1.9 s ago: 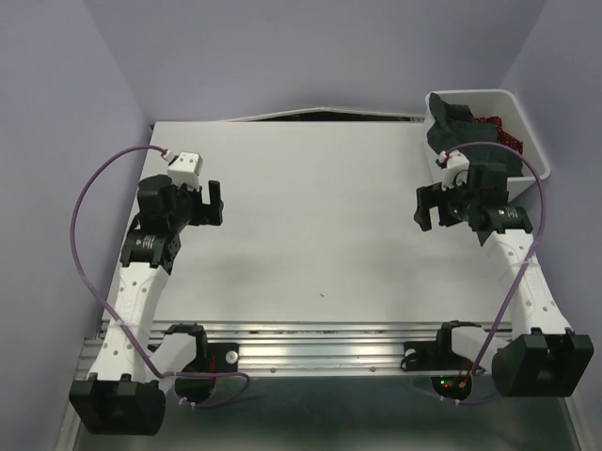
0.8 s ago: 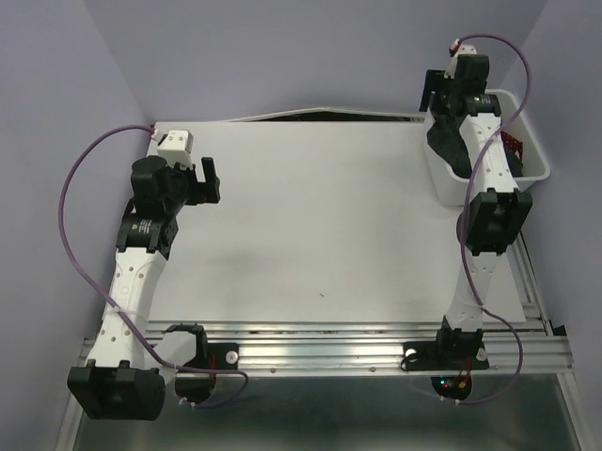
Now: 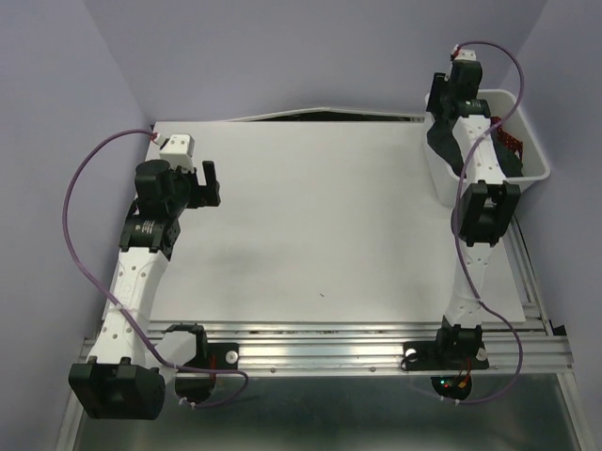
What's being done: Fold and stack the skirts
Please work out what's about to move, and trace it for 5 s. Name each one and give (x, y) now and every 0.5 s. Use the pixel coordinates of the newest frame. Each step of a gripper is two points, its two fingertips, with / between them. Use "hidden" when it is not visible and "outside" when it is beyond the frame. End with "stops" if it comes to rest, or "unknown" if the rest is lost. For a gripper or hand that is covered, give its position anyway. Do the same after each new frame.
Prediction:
dark grey dotted skirt: (472, 141) (472, 141) (472, 141) (472, 141) (473, 138) (484, 108) (443, 112) (341, 191) (343, 234) (343, 245) (343, 245)
robot's left gripper: (184, 182)/(218, 184) (185, 183)/(218, 184) (187, 184)/(220, 185) (189, 184)/(222, 186) (190, 184)/(222, 186) (189, 184)/(222, 185) (170, 166)/(203, 162) (186, 172)/(216, 179) (226, 195)/(243, 201) (271, 190)/(286, 200) (311, 177)/(325, 187)
robot's right gripper: (436, 102)/(453, 104) (435, 101)/(454, 103) (433, 109)/(442, 110) (436, 107)/(439, 107) (452, 98)/(452, 98) (497, 32)/(497, 32) outside (357, 128)/(357, 128) (356, 230)/(356, 230) (348, 265)/(360, 244) (366, 240)/(381, 239)

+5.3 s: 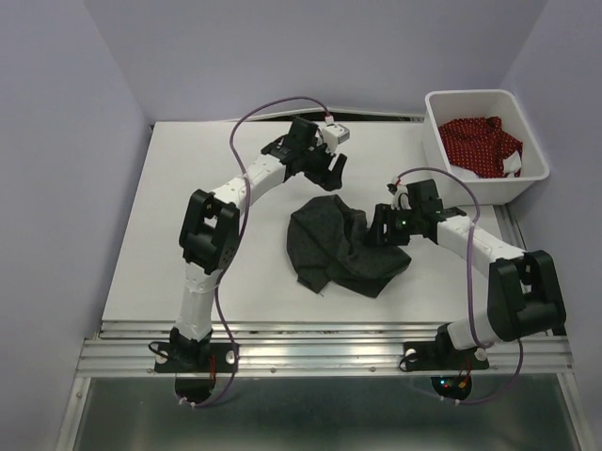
dark grey dotted skirt: (343, 245) (343, 240) (333, 215) (318, 195) (314, 204) (312, 204) (311, 204) (309, 201) (308, 196) (308, 188) (311, 199)
robot's left gripper: (326, 175)/(341, 187) (319, 202)/(321, 203) (307, 144)/(307, 144) (295, 203)/(295, 203) (290, 186)/(290, 186) (285, 215)/(285, 215) (281, 203)/(281, 203) (276, 201)/(276, 201) (268, 199)/(268, 199) (247, 196)/(249, 197) (251, 213)/(260, 217)
robot's right gripper: (363, 242)/(377, 243) (372, 247)/(376, 247) (375, 200)/(375, 200) (368, 184)/(385, 178) (349, 212)/(363, 207) (330, 239)/(341, 236) (317, 220)/(332, 215) (320, 224)/(332, 218) (330, 213)/(330, 213) (360, 165)/(360, 165) (359, 216)/(359, 216)

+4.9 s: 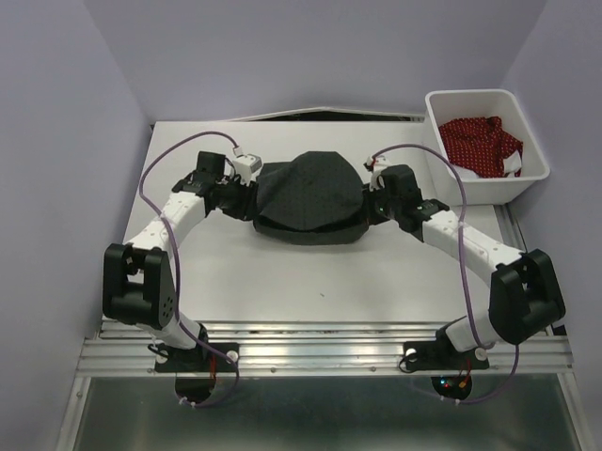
dark grey dotted skirt: (311, 198) (312, 202) (312, 203) (312, 203) (311, 204) (311, 204) (310, 205) (320, 184) (327, 168) stops
robot's left gripper: (249, 211)/(258, 215) (255, 228)/(264, 233) (241, 221)/(252, 231) (254, 232)/(258, 248) (262, 229)/(267, 244) (260, 227)/(266, 242) (243, 220)/(253, 243) (235, 211)/(247, 236) (256, 211)/(268, 234) (260, 183)/(273, 203) (263, 187)/(271, 208)
robot's right gripper: (360, 212)/(360, 212) (355, 235)/(368, 227) (351, 239)/(368, 228) (353, 210)/(372, 186) (368, 228)/(368, 199) (349, 236)/(342, 210) (337, 219)/(337, 219) (331, 102)/(331, 102) stops

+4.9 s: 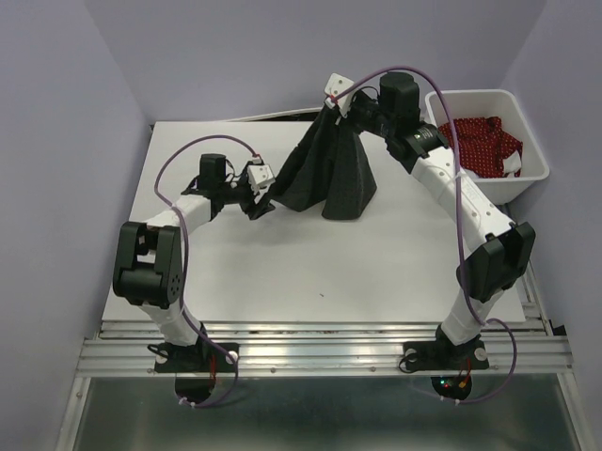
dark grey dotted skirt: (326, 168) (326, 168) (316, 163) (304, 163) (292, 172) (287, 105) (298, 157) (301, 219) stops
robot's left gripper: (266, 187)/(275, 207) (270, 182)/(277, 204) (261, 178)/(261, 178) (221, 111)/(221, 111) (222, 124)/(222, 124) (221, 64)/(221, 64) (234, 164)/(234, 164) (222, 221)/(224, 252) (231, 178)/(240, 187) (233, 188)/(239, 191) (232, 202)/(237, 205)
robot's right gripper: (333, 105)/(333, 105) (333, 105)/(333, 105) (344, 101)/(344, 101) (369, 106)/(369, 106) (357, 110)/(357, 110) (357, 55)/(357, 55) (360, 158)/(360, 158) (387, 260)/(380, 226) (356, 188)/(372, 170) (352, 207)/(369, 197) (358, 202)/(373, 190)

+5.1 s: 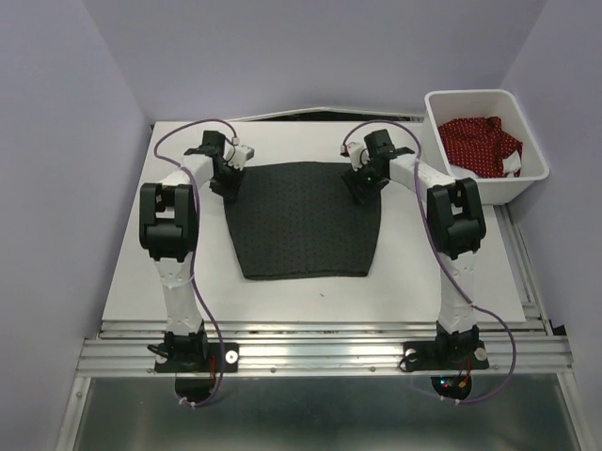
dark grey dotted skirt: (304, 220) (294, 233) (280, 239) (280, 239) (284, 238) (297, 235) (300, 241) stops
robot's left gripper: (232, 198)/(236, 200) (227, 155)/(240, 161) (224, 201)/(235, 206) (218, 202)/(228, 205) (230, 201)/(234, 202) (287, 180)/(296, 187) (250, 132)/(265, 143) (238, 168)/(250, 174) (228, 171)/(242, 178) (228, 180)/(240, 184) (234, 188)/(238, 190)
robot's right gripper: (360, 204)/(373, 193) (340, 254)/(349, 238) (333, 219)/(342, 205) (341, 226)/(349, 217) (351, 234)/(354, 230) (348, 266)/(352, 261) (325, 180)/(332, 170) (335, 156)/(341, 148) (329, 163)/(335, 154) (332, 163)/(332, 163) (332, 163)/(332, 163)

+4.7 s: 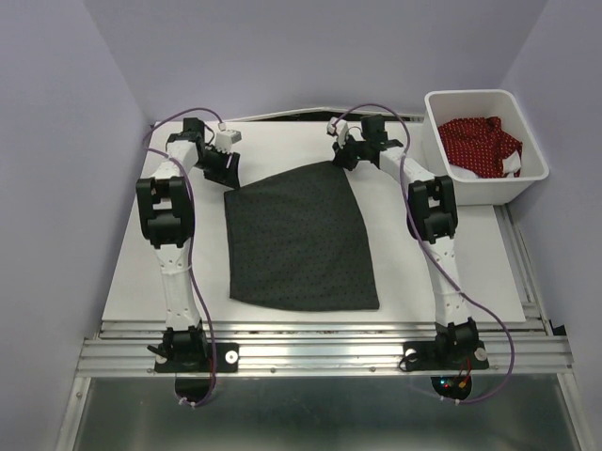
dark grey dotted skirt: (300, 241) (300, 239) (300, 238) (300, 238) (302, 230) (296, 210) (289, 213) (286, 221) stops
robot's left gripper: (229, 184)/(240, 187) (236, 188)/(236, 188) (229, 177)/(240, 181) (228, 186)/(238, 191) (236, 189)/(236, 189) (226, 151)/(226, 151) (229, 210)/(229, 210) (225, 194)/(225, 194) (221, 192)/(221, 192) (212, 208)/(222, 224) (222, 201)/(231, 214)
robot's right gripper: (332, 163)/(332, 163) (333, 162)/(333, 162) (335, 157)/(335, 157) (335, 156)/(335, 156) (337, 151)/(337, 151) (350, 121)/(350, 121) (356, 187)/(356, 187) (352, 191)/(352, 191) (346, 206)/(346, 206) (341, 232)/(348, 215) (331, 241)/(340, 227)

